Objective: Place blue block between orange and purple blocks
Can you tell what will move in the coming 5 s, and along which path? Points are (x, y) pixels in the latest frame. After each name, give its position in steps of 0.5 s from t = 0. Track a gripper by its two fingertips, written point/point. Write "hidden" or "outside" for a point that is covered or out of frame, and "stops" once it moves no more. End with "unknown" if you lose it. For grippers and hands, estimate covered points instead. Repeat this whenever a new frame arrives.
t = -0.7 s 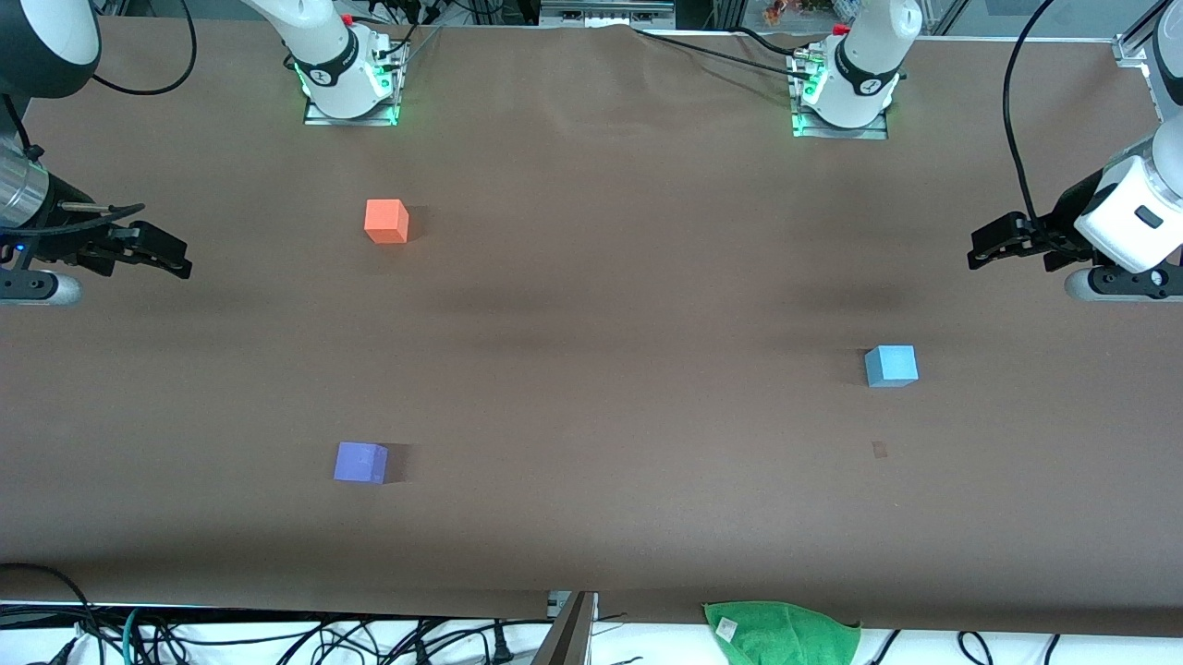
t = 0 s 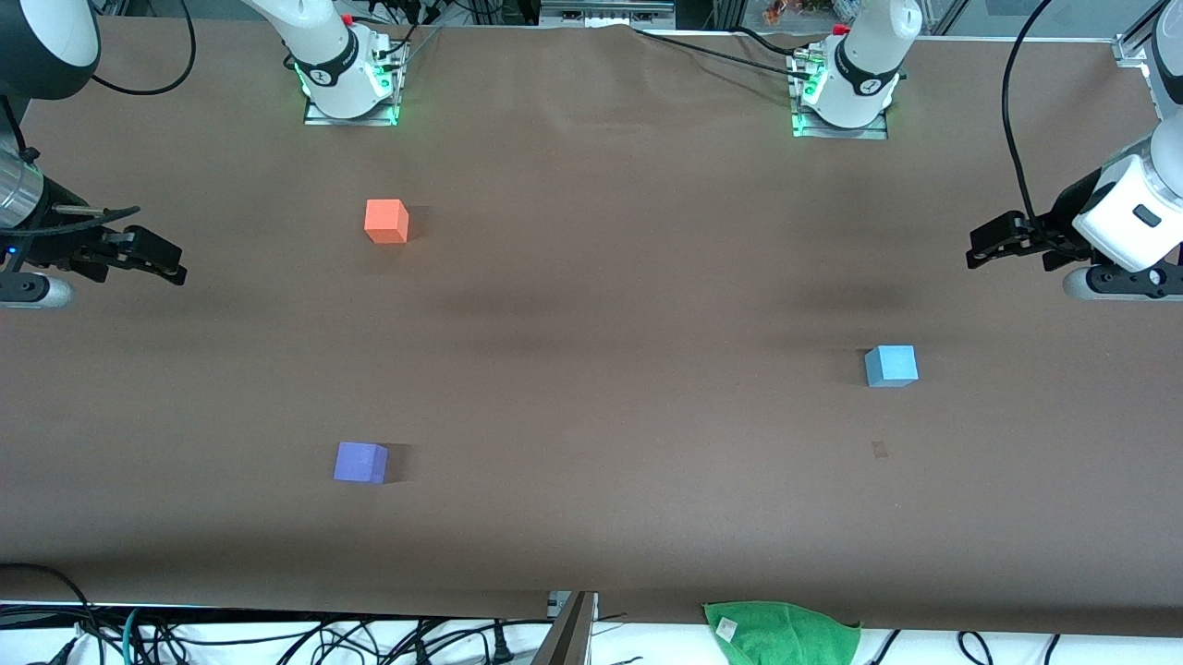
robot's left gripper: (970, 261)/(1040, 263) (970, 262)/(1040, 263) (962, 274)/(1030, 275) (931, 360)/(994, 361) (887, 385)/(940, 387) (874, 363)/(923, 367) (872, 363)/(903, 366) (854, 353)/(891, 361) (666, 287)/(702, 295) (565, 297)/(597, 302) (557, 310)/(590, 313)
robot's right gripper: (110, 276)/(181, 278) (111, 282)/(182, 285) (115, 286)/(185, 288) (121, 288)/(191, 291) (139, 282)/(209, 282) (155, 279)/(221, 280) (143, 279)/(209, 281) (133, 283)/(200, 286) (135, 285)/(203, 283) (146, 280)/(216, 276) (126, 273)/(195, 271)

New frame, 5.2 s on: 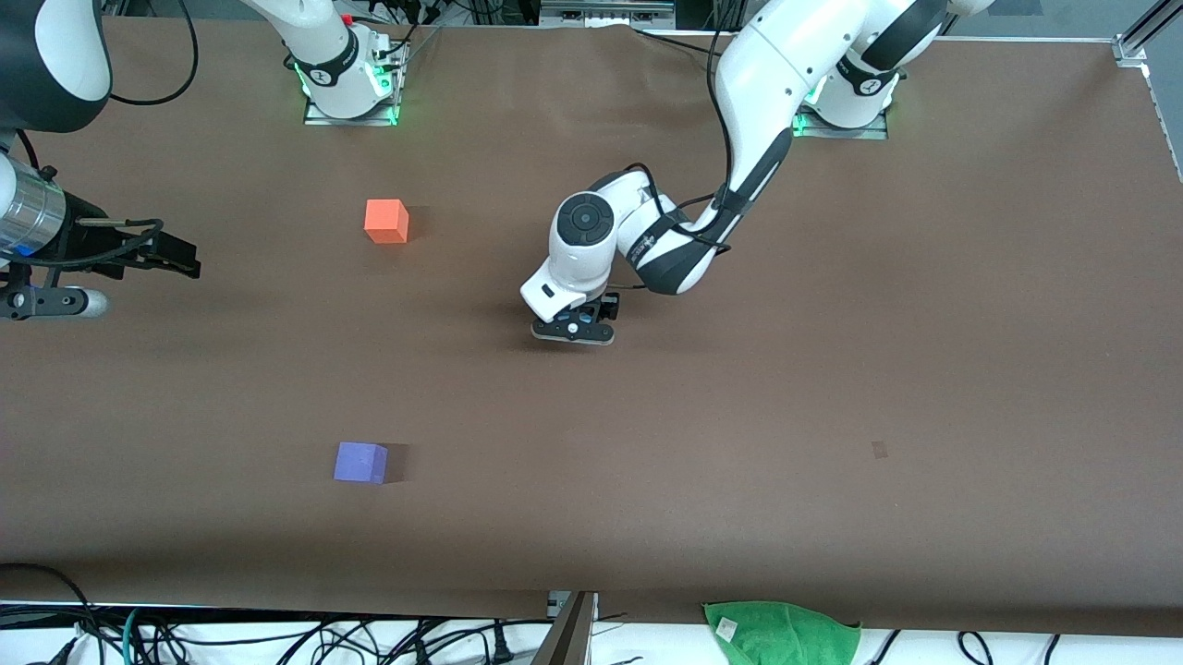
light blue block: hidden (575, 321) (575, 321) (575, 321) (575, 321) (575, 322) (572, 325) (531, 329) (464, 333) (398, 337) (374, 339)
robot's left gripper: (551, 313)/(592, 317) (611, 282)/(674, 280) (818, 262)/(893, 255) (947, 237)/(1025, 241) (960, 234)/(1035, 239) (964, 231)/(1039, 236) (964, 229)/(1039, 234) (961, 225)/(1036, 229) stops
robot's right gripper: (126, 272)/(195, 271) (157, 287)/(225, 283) (348, 338)/(406, 345) (502, 338)/(550, 356) (549, 316)/(596, 332) (549, 312)/(596, 323) (547, 324)/(593, 334) (521, 332)/(552, 336) (424, 347)/(455, 347) (354, 355)/(382, 351) (360, 356)/(387, 352)

